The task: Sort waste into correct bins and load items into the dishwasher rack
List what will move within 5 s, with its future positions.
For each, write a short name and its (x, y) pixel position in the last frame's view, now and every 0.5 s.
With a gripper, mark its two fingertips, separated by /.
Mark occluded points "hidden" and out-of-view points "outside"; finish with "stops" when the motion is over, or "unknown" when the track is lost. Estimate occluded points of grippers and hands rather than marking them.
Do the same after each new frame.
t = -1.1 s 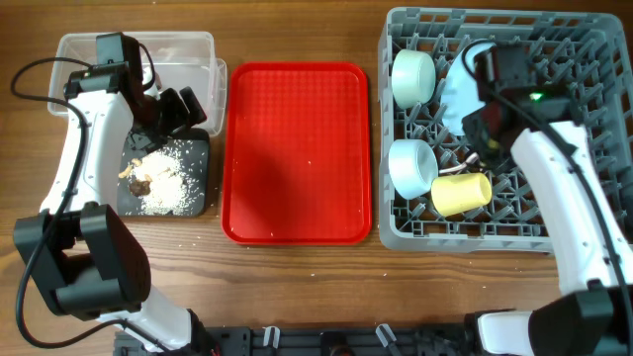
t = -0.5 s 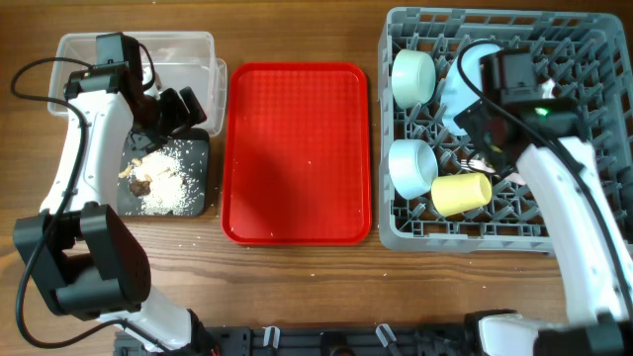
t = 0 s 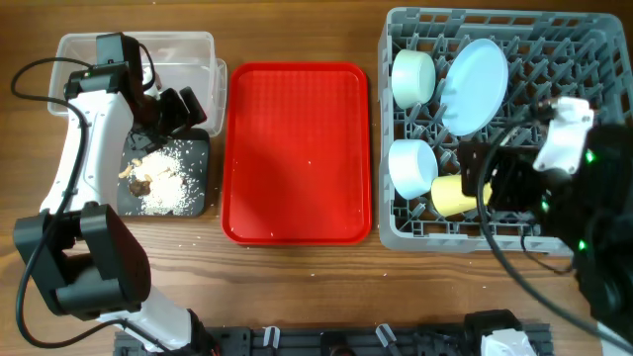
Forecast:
robot's left gripper: (163, 143)/(204, 119) (163, 143)/(204, 119) (163, 143)/(204, 119) (163, 143)/(204, 119) (163, 143)/(204, 119) (163, 143)/(204, 119) (174, 120)/(219, 100) (151, 88)/(203, 75) (155, 144)/(208, 143) (161, 171)/(214, 175) (167, 178)/(217, 183)
robot's right gripper: (461, 147)/(520, 152) (460, 142)/(523, 138) (452, 160)/(511, 153) (443, 184)/(497, 178) stops

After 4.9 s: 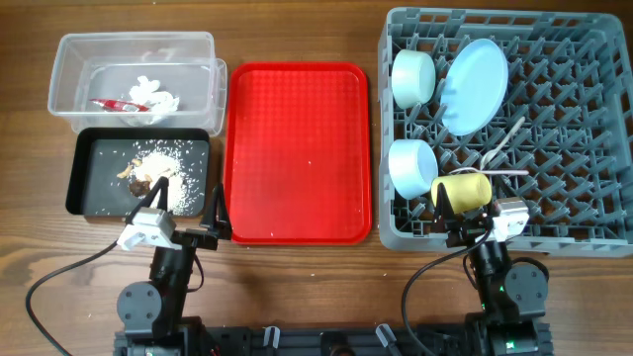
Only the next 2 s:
robot's left gripper: (165, 177)/(217, 182) (174, 188)/(221, 189) stops

